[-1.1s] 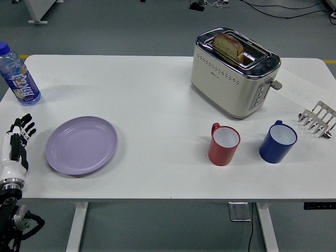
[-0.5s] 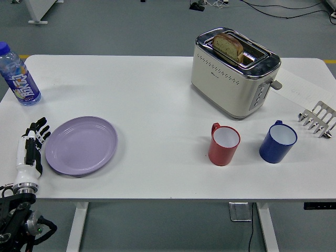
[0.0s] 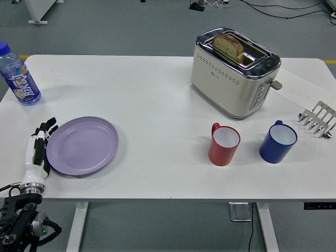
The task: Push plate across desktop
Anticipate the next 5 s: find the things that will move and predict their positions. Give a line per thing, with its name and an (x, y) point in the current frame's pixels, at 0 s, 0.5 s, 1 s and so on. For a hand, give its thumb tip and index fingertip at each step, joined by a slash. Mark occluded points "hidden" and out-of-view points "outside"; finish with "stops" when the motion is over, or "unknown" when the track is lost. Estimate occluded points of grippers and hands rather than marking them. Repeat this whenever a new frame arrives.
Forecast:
purple plate: (82, 145) (93, 146) (107, 149) (120, 152) (132, 155) (143, 159) (153, 163) (155, 164) stops
black and white robot hand: (40, 139)/(55, 118) (52, 138)/(66, 118) (67, 140)/(83, 119) (81, 141)/(98, 120) (93, 142)/(111, 121) (105, 144)/(124, 123) (116, 146)/(136, 126) (116, 143)/(137, 122) (114, 138)/(134, 117) (60, 107)/(79, 85) (10, 102)/(26, 82)

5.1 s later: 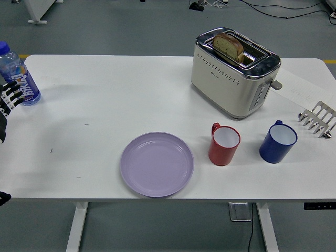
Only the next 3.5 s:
black and white robot hand: (0, 102)/(16, 82) (0, 107)/(0, 86) (0, 109)/(3, 87) (0, 109)/(3, 88) (0, 110)/(4, 88) (0, 111)/(5, 89) (0, 112)/(6, 91) (0, 114)/(7, 92)

